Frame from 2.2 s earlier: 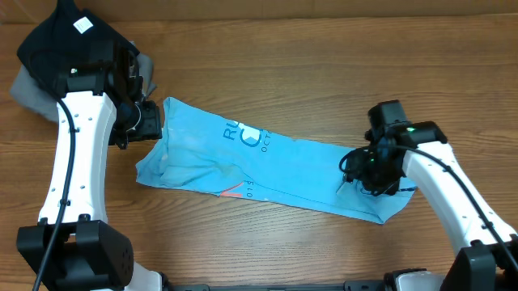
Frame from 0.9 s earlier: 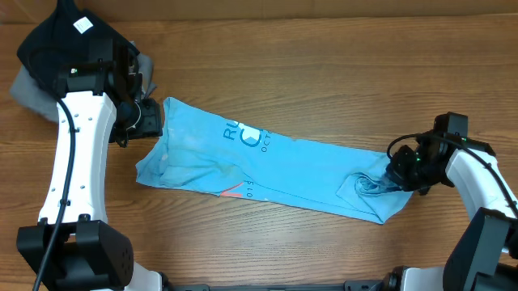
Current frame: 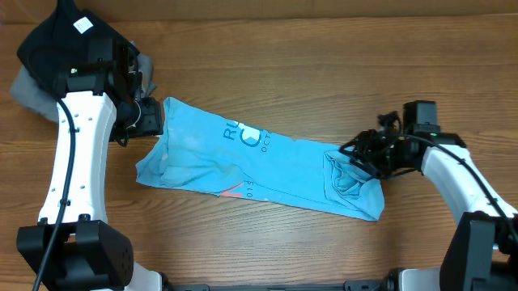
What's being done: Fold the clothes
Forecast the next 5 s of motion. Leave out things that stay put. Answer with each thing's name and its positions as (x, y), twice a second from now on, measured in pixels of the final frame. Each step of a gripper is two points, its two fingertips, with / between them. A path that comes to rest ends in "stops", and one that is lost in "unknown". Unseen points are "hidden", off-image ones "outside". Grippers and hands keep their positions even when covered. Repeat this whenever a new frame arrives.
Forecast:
light blue T-shirt: (253, 162) (253, 162) (252, 162) (252, 162) (254, 162) (265, 161) (275, 161) (274, 160) (261, 158) stops
robot's right gripper: (343, 151)/(352, 160) (375, 183)/(381, 188) (333, 192)/(339, 194) (349, 170)/(362, 175) (370, 177)/(389, 192) (359, 192)/(360, 192) (397, 177)/(398, 177) (367, 165)/(368, 165) (320, 157)/(320, 157) (304, 167)/(304, 167) (292, 173)/(309, 172)

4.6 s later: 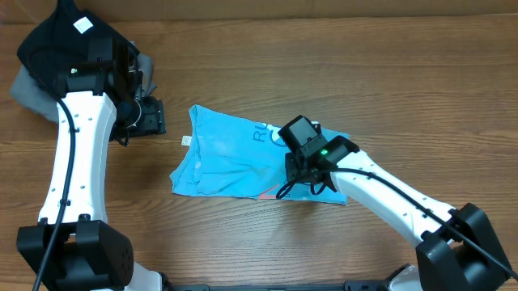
light blue T-shirt: (257, 158) (257, 158) (257, 158) (257, 158) (257, 158) (257, 159) (257, 165) (250, 160) (274, 173) stops
robot's left gripper: (132, 134)/(162, 129) (132, 134)/(162, 129) (132, 134)/(162, 129) (139, 134)/(177, 126) (171, 149)/(204, 143) (194, 161)/(215, 160) (193, 170)/(194, 170) (226, 131)/(227, 131) (283, 162)/(299, 169) (259, 154)/(281, 162) (254, 136)/(274, 139)
robot's right gripper: (303, 169)/(303, 168) (293, 170)/(310, 170) (314, 168)/(315, 168) (279, 187)/(280, 188) (290, 162)/(304, 164) (299, 167)/(314, 170) (304, 169)/(319, 173) (321, 167)/(337, 172) (362, 163)/(377, 172) (355, 160)/(371, 169) (353, 159)/(370, 168)

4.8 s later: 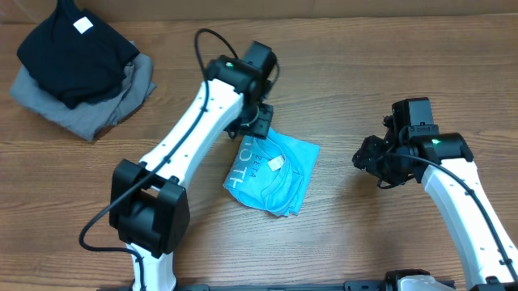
robot's left gripper: (241, 129)/(262, 133) (276, 148)/(276, 148) (311, 147)/(319, 148) (282, 136)/(298, 136) (234, 129)/(246, 128) (215, 135)/(226, 136) (222, 144)/(232, 145) (230, 153)/(240, 154) stops
robot's right gripper: (354, 159)/(370, 168) (353, 159)/(370, 168) (353, 159)/(371, 167) (339, 155)/(357, 160) (291, 171)/(309, 171) (290, 174)/(307, 176) (280, 173)/(297, 173) (262, 201)/(279, 197) (274, 199)/(274, 199) (318, 198)/(339, 204) (286, 144)/(309, 149)

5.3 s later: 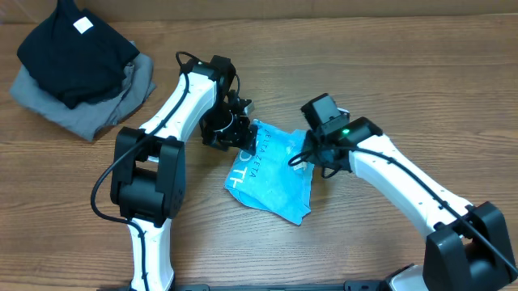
light blue T-shirt: (273, 171) (279, 173) (297, 179) (300, 181) (261, 142) (149, 55) (68, 45) (67, 52) stops
robot's left gripper: (229, 150)/(256, 153) (250, 166)/(273, 163) (265, 176)/(285, 171) (284, 183)/(292, 181) (258, 168)/(260, 167) (111, 38)/(113, 37) (47, 65)/(72, 46) (15, 67)/(50, 43) (73, 124)/(141, 137) (49, 182)/(132, 196) (48, 182)/(132, 195)
robot's right gripper: (312, 153)/(327, 158) (311, 171)/(320, 173) (314, 182)/(315, 183) (315, 184)/(316, 184) (319, 165)/(319, 165) (322, 142)/(323, 142) (326, 152)/(326, 152) (327, 147)/(329, 148) (352, 136)/(374, 134) (399, 173)/(448, 158) (398, 186)/(449, 178)

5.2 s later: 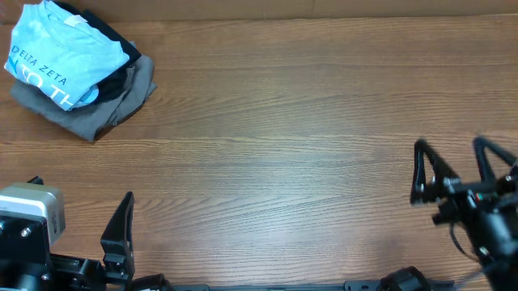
robot's left gripper: (48, 182)/(131, 195) (48, 182)/(131, 195) (48, 182)/(131, 195) (48, 182)/(131, 195) (39, 183)/(124, 193) (66, 118)/(139, 132) (128, 163)/(181, 177) (154, 169)/(197, 183) stops
robot's right gripper: (417, 138)/(472, 136) (367, 162)/(408, 158) (352, 172)/(390, 168) stops

